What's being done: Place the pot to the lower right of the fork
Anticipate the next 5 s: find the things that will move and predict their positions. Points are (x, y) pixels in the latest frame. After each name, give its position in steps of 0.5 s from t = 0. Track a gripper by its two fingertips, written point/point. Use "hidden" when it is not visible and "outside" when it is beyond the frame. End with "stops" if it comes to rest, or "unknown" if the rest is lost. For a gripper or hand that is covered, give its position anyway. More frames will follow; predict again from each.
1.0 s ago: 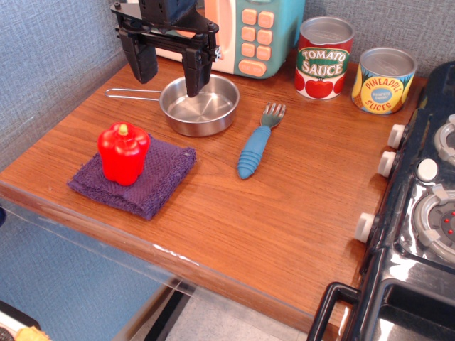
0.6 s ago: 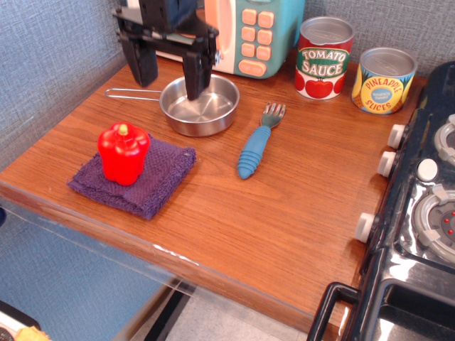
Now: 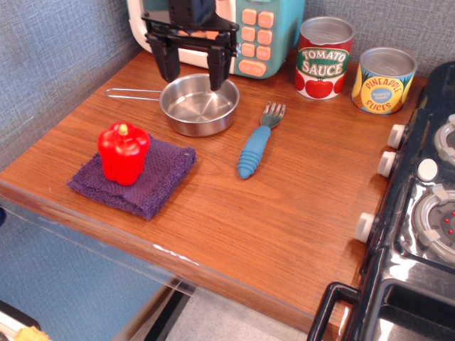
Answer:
small steel pot: (196, 104) (196, 104) (196, 104) (195, 105) (188, 106) (205, 95) (245, 73) (308, 114) (273, 155) (291, 176) (304, 193)
blue-handled fork: (259, 141) (259, 141) (259, 141) (259, 141) (259, 141) (259, 141) (259, 141) (259, 141) (259, 141) (265, 143) (275, 146)
black robot gripper: (171, 80)/(216, 90) (194, 92)/(237, 100) (205, 108)/(248, 117) (209, 119)/(239, 126) (218, 121)/(227, 126) (236, 107)/(246, 113) (272, 87)/(284, 93) (329, 140)/(343, 149) (284, 179)/(294, 189) (298, 198)/(308, 211) (307, 214)/(319, 229)

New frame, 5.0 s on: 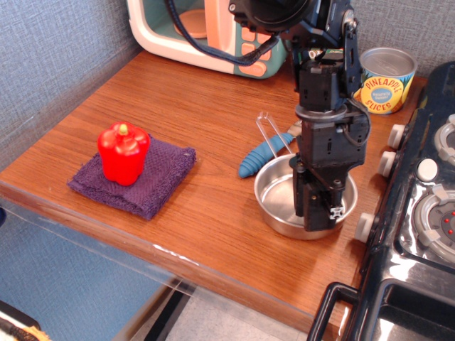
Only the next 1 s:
black robot gripper: (307, 214)/(319, 229) (259, 168)/(290, 194) (193, 101)/(242, 130)

